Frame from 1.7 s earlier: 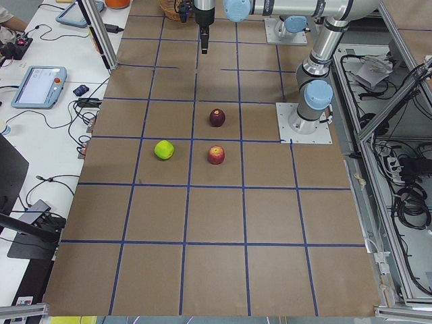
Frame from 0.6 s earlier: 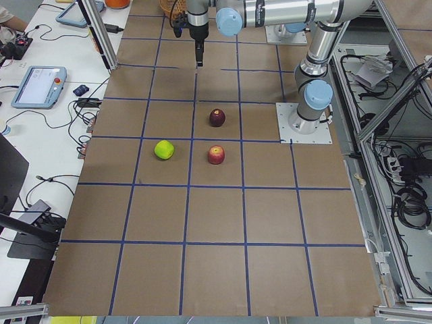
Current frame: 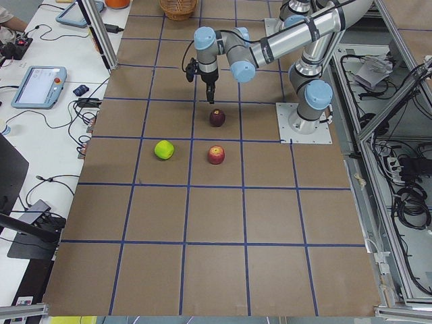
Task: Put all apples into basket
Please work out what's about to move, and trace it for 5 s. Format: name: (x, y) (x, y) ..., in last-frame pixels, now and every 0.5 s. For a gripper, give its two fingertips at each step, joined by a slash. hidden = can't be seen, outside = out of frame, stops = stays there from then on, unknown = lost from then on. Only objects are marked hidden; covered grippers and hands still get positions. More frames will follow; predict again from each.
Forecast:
dark red apple: (217, 117) (217, 117) (214, 113) (209, 104) (203, 82) (197, 64) (197, 65) (197, 66) (197, 66) hidden hidden
robot's left gripper: (212, 103)/(213, 89) (219, 119)/(220, 105) (219, 121)/(220, 110) (212, 107)/(211, 97) (205, 76)/(202, 67) (201, 66)/(197, 57) (201, 67)/(198, 58) (194, 59)/(191, 46) (191, 65)/(191, 52) (193, 91)/(195, 77) (201, 134)/(204, 117)
robot's right gripper: outside outside outside outside outside outside outside (212, 1)/outside (204, 12)/(207, 3) (199, 39)/(203, 30) (198, 58)/(202, 48)

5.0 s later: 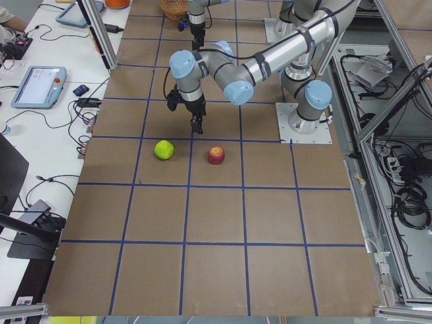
dark red apple: hidden hidden (197, 66) (192, 52) (183, 20) hidden hidden hidden hidden hidden hidden
red-yellow apple: (216, 155) (216, 155) (216, 155) (215, 142) (211, 114) (205, 84) (201, 69) (201, 66) stops
robot's left gripper: (201, 134)/(204, 117) (211, 156)/(213, 139) (217, 161)/(219, 146) (215, 157)/(217, 145) (212, 123)/(212, 112) (206, 87)/(203, 77) (203, 72)/(200, 63) (203, 70)/(201, 61) (201, 68)/(199, 56) (196, 65)/(197, 53) (193, 80)/(196, 66)
robot's right gripper: (198, 58)/(202, 48) (197, 67)/(201, 58) (195, 72)/(199, 63) (193, 64)/(197, 56) (180, 25)/(186, 18) outside outside outside outside outside outside

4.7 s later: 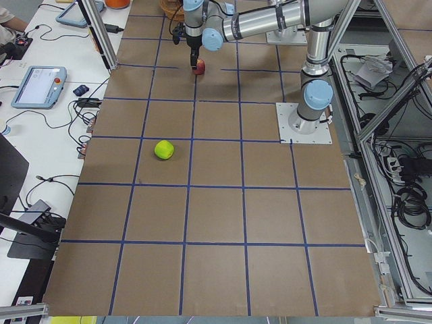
green apple: (164, 150) (164, 150) (164, 150) (164, 150) (165, 149) (166, 136) (169, 117) (172, 99) (183, 84) (195, 70) (203, 61)
robot's left gripper: (195, 69)/(197, 57) (191, 92)/(194, 78) (179, 129)/(186, 114) (162, 144)/(174, 131) (158, 152)/(171, 140) (158, 155)/(170, 144) (159, 133)/(170, 122) (169, 103)/(174, 91) (183, 77)/(183, 66) (200, 63)/(199, 54) (203, 65)/(202, 55)
robot's right gripper: outside outside (182, 16)/(186, 8) (189, 39)/(194, 31) (191, 60)/(196, 52) (194, 68)/(199, 59) (196, 72)/(201, 63) (192, 65)/(196, 58) (185, 33)/(190, 28) (185, 6)/(188, 1) (185, 1)/outside

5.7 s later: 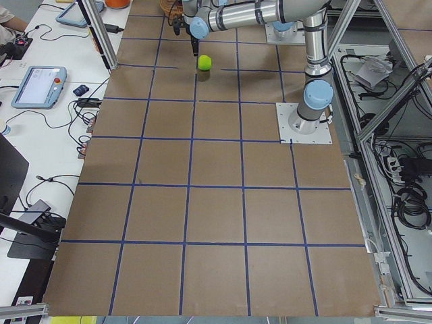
robot's left gripper: (196, 57)/(195, 45) (198, 46)/(197, 33) (204, 47)/(204, 32) (209, 51)/(209, 37) stops
robot's right gripper: (180, 4)/outside (182, 5)/outside (183, 5)/outside (185, 2)/outside outside (184, 15)/(187, 7) (190, 35)/(192, 27) (194, 54)/(196, 45) (200, 61)/(201, 52) (202, 64)/(203, 55) (203, 69)/(204, 60)

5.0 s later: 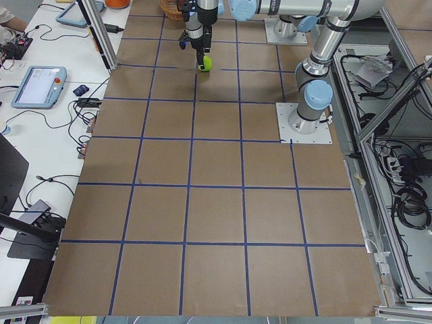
green apple: (205, 63) (203, 59) hidden hidden hidden (182, 3) stops
robot's right gripper: (203, 69)/(204, 60) (204, 69)/(205, 61) (194, 45)/(196, 37) (183, 8)/(187, 0) (180, 4)/outside (180, 7)/outside (180, 8)/outside (182, 1)/outside outside outside outside

